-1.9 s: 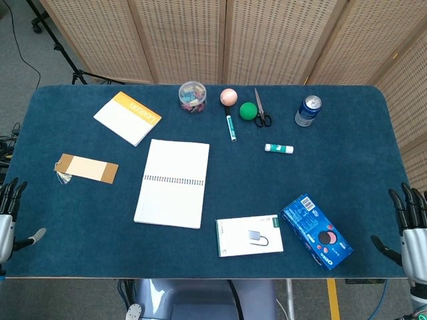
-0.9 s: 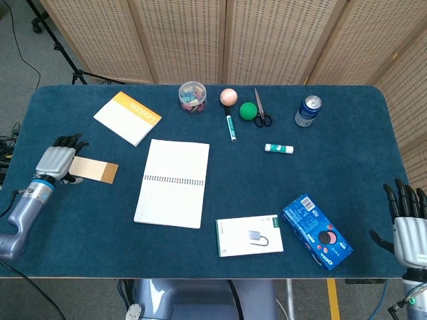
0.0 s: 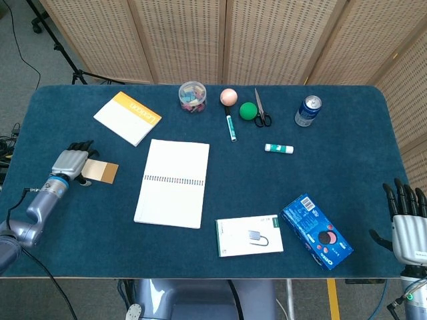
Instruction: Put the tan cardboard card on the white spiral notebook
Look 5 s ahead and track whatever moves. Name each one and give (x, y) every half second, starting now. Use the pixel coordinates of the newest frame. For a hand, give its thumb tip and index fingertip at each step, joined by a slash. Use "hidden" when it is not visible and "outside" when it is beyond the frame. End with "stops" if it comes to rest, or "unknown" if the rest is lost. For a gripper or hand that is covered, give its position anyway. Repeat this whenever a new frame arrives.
tan cardboard card with tassel: (86, 168) (86, 168) (85, 169) (109, 172) (145, 181) (166, 191) (169, 193) (169, 193) (172, 195) stops
left robot hand: (90, 183)/(99, 155) (91, 183)/(99, 157) (90, 182)/(98, 163) (115, 186)/(123, 165) (151, 195)/(159, 173) (172, 203)/(177, 181) (176, 205)/(180, 183) (177, 206)/(179, 184) (180, 207)/(182, 186) (181, 208)/(184, 180) (184, 208)/(185, 168)

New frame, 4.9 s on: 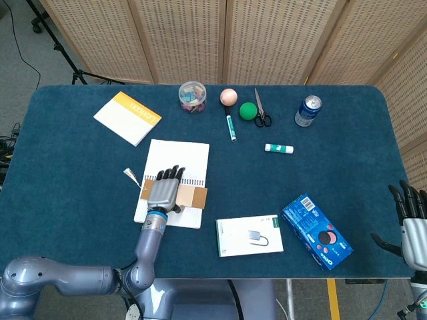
left robot hand: (183, 207)/(184, 168) (188, 209)/(191, 169) (184, 224)/(199, 185) (172, 243)/(194, 206) (173, 252)/(197, 217) (181, 250)/(204, 215) (184, 247)/(206, 211) (186, 240)/(207, 202) (193, 227)/(211, 189) stops

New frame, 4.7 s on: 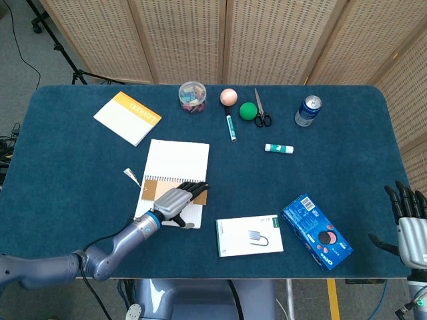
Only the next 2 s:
left robot hand: (193, 225)/(210, 187) (193, 226)/(210, 188) (190, 225)/(208, 185) (156, 220)/(166, 175) (110, 215)/(108, 167)

